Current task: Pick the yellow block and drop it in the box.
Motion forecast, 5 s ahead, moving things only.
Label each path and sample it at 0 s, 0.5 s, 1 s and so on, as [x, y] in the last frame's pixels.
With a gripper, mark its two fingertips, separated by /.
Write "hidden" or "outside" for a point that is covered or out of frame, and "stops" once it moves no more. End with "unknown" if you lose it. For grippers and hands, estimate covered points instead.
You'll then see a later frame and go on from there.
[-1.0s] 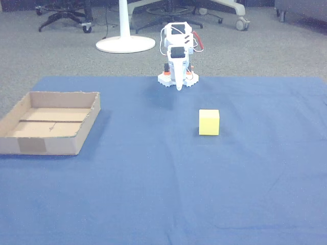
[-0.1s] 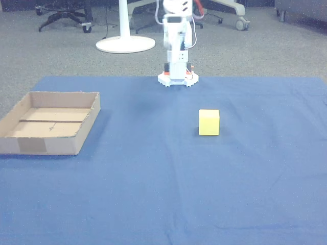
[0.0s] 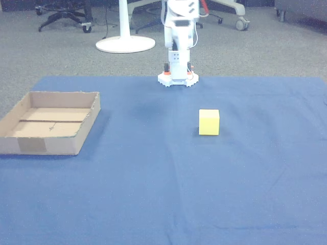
yellow block: [209, 122] [209, 122] [210, 120] [152, 14] [66, 92] [54, 110] [52, 114] stops
white robot gripper: [183, 60]/[182, 65] [208, 102]/[203, 102] [210, 127]/[207, 121] [156, 10]/[154, 21] [57, 92]/[68, 94] [62, 75]/[71, 82] [154, 82]/[155, 83] [177, 90]/[177, 88] stops

